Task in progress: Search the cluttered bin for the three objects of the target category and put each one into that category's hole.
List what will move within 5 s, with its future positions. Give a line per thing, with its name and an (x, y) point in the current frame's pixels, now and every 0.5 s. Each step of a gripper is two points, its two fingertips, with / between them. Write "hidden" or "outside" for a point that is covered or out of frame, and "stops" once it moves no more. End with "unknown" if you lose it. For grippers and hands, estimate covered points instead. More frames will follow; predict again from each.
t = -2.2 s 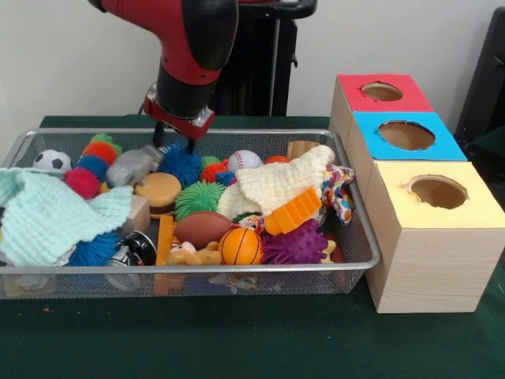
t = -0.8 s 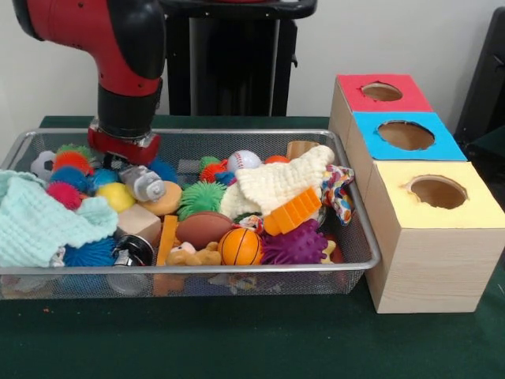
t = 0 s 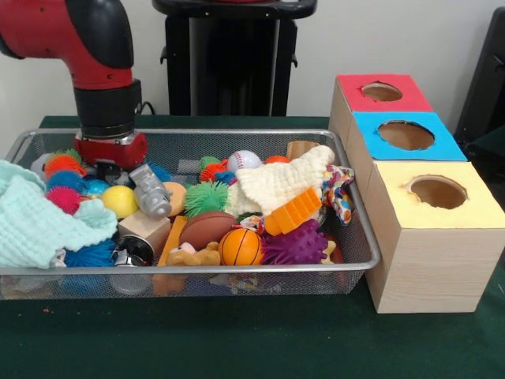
silver robot toy: (151, 191) (151, 191) (155, 193) (185, 207) (193, 207) (189, 208) (188, 209) (187, 210) (182, 213) (179, 214) (178, 215)
toy hamburger: (164, 201) (165, 201) (169, 201) (202, 193) (193, 189) (185, 191) (174, 198) (168, 199) stops
blue spiky ball: (150, 180) (149, 180) (150, 181) (160, 185) (164, 174) (166, 171) (169, 171) stops
yellow ball: (119, 203) (119, 203) (121, 205) (133, 205) (133, 205) (132, 205) (130, 205) (124, 208) (119, 209) stops
multicolored spiky caterpillar toy: (65, 181) (63, 182) (64, 182) (91, 174) (91, 174) (91, 174) (90, 174) (87, 175) stops
wooden cube: (145, 231) (145, 231) (148, 232) (148, 231) (148, 231) (147, 231) (146, 231) (144, 232) (139, 236) (134, 238) (132, 238)
green spiky ball: (208, 201) (208, 201) (210, 201) (232, 196) (229, 193) (225, 194) stops
gripper: (129, 207)/(106, 205) (128, 209)/(108, 205) (138, 212)/(118, 208) (179, 218)/(156, 211) (205, 196)/(179, 186) (207, 182)/(181, 172) (177, 196)/(152, 185) (138, 211)/(113, 200) (134, 212)/(109, 201) (127, 216)/(103, 204) (127, 218)/(102, 206)

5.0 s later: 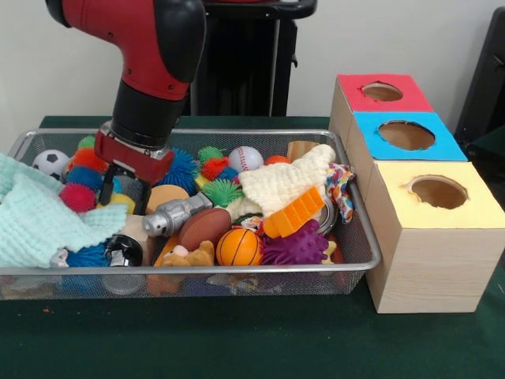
blue spiky ball: (171, 171) (171, 171) (171, 171) (170, 171) (170, 171) (169, 171) (169, 171) (169, 171) (168, 171) (167, 172) (161, 175)
yellow ball: (116, 210) (112, 210) (116, 209) (126, 207) (130, 206) (130, 206) (130, 206) (130, 206) (130, 206) (130, 206) (124, 207)
multicolored spiky caterpillar toy: (219, 169) (219, 169) (219, 169) (219, 169) (219, 169) (219, 169) (219, 169) (218, 173) (217, 177) (216, 178) (205, 182)
gripper: (127, 217)/(103, 205) (119, 221)/(95, 210) (125, 214)/(101, 202) (146, 206)/(123, 194) (161, 202)/(138, 190) (210, 174)/(187, 164) (228, 169)/(206, 158) (234, 177)/(217, 166) (243, 187)/(227, 177) (241, 193)/(222, 184) (219, 199)/(196, 190)

